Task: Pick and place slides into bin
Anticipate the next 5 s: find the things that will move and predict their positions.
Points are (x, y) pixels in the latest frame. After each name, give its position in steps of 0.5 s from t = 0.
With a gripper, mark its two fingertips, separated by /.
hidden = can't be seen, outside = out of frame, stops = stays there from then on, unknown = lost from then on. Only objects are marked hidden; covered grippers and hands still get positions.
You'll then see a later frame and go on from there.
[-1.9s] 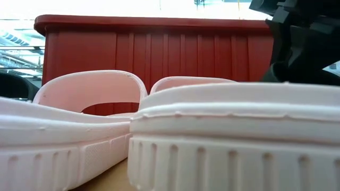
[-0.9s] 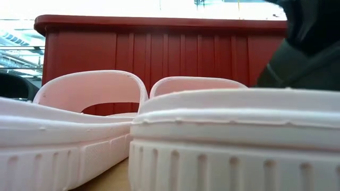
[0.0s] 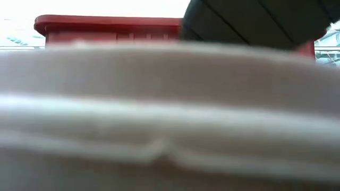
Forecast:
black slide sandal: (254, 21) (195, 11) (189, 11) hidden hidden hidden hidden hidden hidden hidden hidden
right gripper: outside outside outside outside outside (180, 75)/(173, 72) (187, 79)/(180, 75) (193, 85)/(185, 82) (188, 92)/(176, 89) (187, 96)/(172, 93) (195, 88)/(180, 85)

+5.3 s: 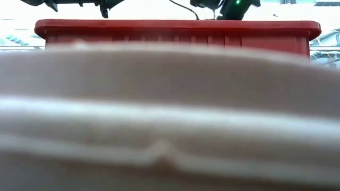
right gripper: (204, 76)/(189, 73) (204, 83)/(189, 80) (204, 89)/(189, 86) (207, 90)/(193, 86) (216, 80)/(203, 77) (210, 60)/(204, 58) (201, 38)/(202, 36) (191, 15)/(201, 14) (191, 1)/(201, 1) outside outside

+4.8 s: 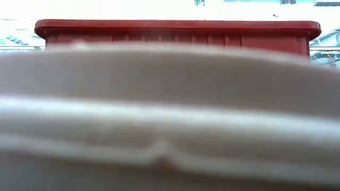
pink slide sandal: (170, 120) (170, 120) (170, 120) (170, 120) (170, 117) (170, 113) (170, 109) (212, 120) (244, 117) (247, 88) (250, 58)
right gripper: outside outside outside outside outside outside (199, 81)/(191, 64) (202, 87)/(198, 71) (206, 84)/(203, 70) (207, 66)/(204, 54) (208, 48)/(205, 38)

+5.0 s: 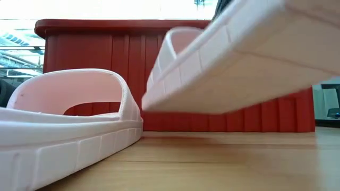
pink slide sandal: (250, 58) (187, 21) hidden (186, 12) hidden hidden hidden hidden hidden hidden hidden
right gripper: (208, 48)/(205, 38) outside outside outside (181, 66)/(176, 62) (176, 75)/(171, 71) (171, 88)/(167, 84) (173, 96)/(167, 93) (178, 105)/(172, 102) (185, 109)/(175, 106) (187, 107)/(171, 103)

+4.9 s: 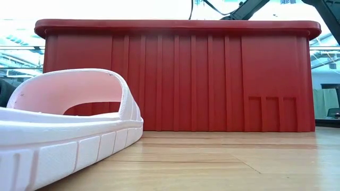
left gripper: outside outside outside outside outside outside outside outside outside (47, 19)/(80, 16) (62, 46)/(88, 40)
right gripper: (188, 109)/(172, 106) (181, 96)/(165, 93) (174, 83)/(158, 80) (165, 48)/(153, 45) (156, 13)/(147, 10) outside outside outside outside outside outside

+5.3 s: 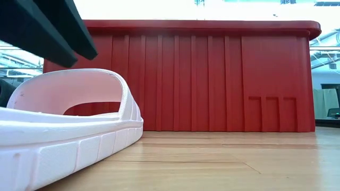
pink slide sandal: (65, 127) (65, 127) (72, 128) (72, 125) (72, 122) (72, 118) (71, 107) (73, 96) (87, 57) (106, 23) (108, 4)
left gripper: (72, 64)/(93, 56) (79, 80)/(97, 71) (105, 98)/(114, 81) (114, 103)/(115, 85) (122, 106)/(119, 86) (124, 106)/(120, 88) (124, 104)/(122, 93) (125, 92)/(123, 82) (131, 59)/(129, 50) outside outside

